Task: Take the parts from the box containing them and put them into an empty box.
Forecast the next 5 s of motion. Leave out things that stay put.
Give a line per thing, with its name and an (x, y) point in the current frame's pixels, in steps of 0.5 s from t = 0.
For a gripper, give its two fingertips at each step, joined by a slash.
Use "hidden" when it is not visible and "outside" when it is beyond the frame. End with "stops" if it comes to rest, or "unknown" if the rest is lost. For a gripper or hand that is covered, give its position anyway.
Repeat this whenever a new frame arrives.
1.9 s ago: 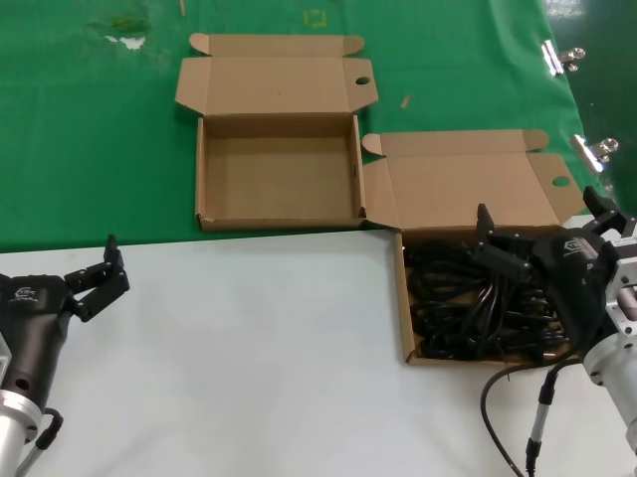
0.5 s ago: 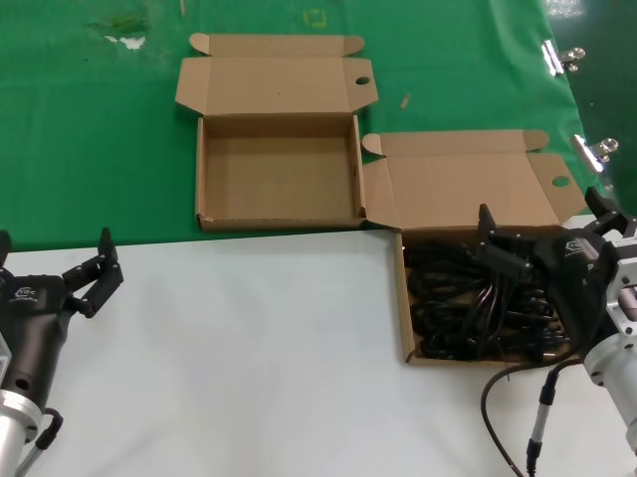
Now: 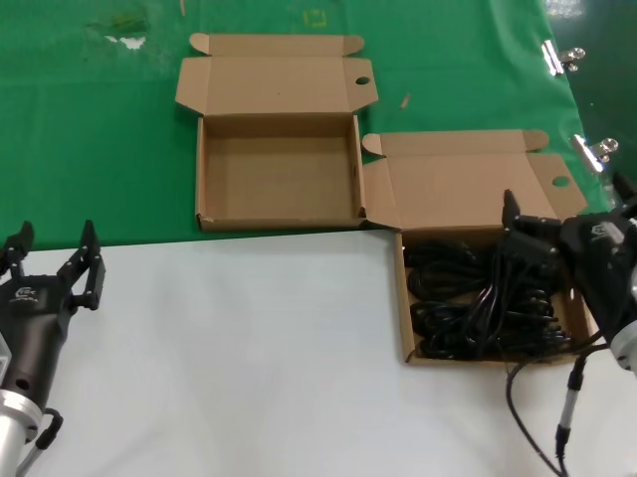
bundled black power cord: (495, 295) (495, 295) (495, 295) (495, 295) (495, 295) (495, 295) (495, 295) (495, 295) (496, 295) (497, 294) (503, 271)
robot's left gripper: (25, 226)/(88, 225) (44, 222)/(72, 222) (54, 221)/(62, 221) stops
robot's right gripper: (508, 194)/(614, 175) (483, 191)/(582, 142) (465, 220)/(530, 128) (484, 271)/(484, 162) (515, 284)/(473, 200) (533, 293)/(478, 230) (540, 306)/(481, 250) (532, 313)/(479, 262) (517, 308)/(485, 278) (518, 311)/(502, 296) (516, 294)/(511, 289)

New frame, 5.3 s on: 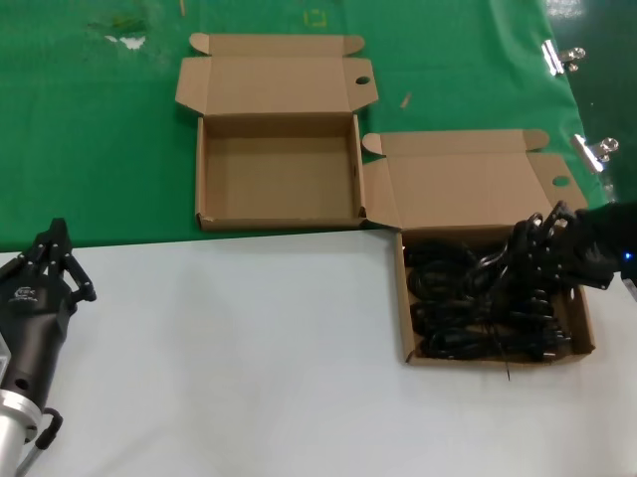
bundled black power cord: (507, 257) (450, 226) (393, 195) (337, 166) (298, 154) (284, 157) (281, 162) (275, 173) (271, 179) stops
robot's right gripper: (512, 269)/(509, 264) (469, 250)/(467, 243) (403, 206)/(402, 200) (342, 164)/(341, 158) (303, 151)/(301, 146) (289, 159)/(287, 153) (288, 163)/(286, 157) (289, 169)/(286, 158) (295, 165)/(286, 132) (322, 151)/(312, 80) (361, 140)/(364, 53)

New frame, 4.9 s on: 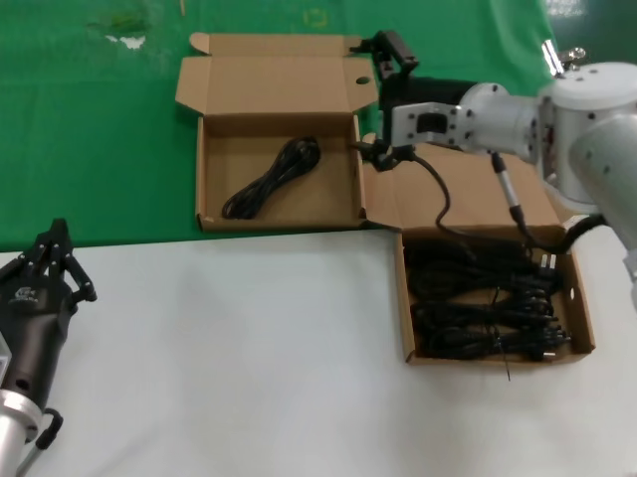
robot's left gripper: (55, 221)/(62, 221) (55, 221)/(62, 221) (55, 221)/(62, 221) (55, 221)/(62, 221) (49, 221)/(68, 221) (35, 223)/(80, 223) (9, 231)/(100, 231) outside/(109, 236) stops
robot's right gripper: (352, 141)/(352, 56) (410, 136)/(424, 43) (471, 141)/(505, 47) (489, 163)/(531, 70) (478, 167)/(527, 77) (457, 176)/(523, 94) (448, 184)/(529, 115) (451, 192)/(544, 141) (468, 202)/(568, 173) (480, 208)/(582, 190) (480, 208)/(582, 190)

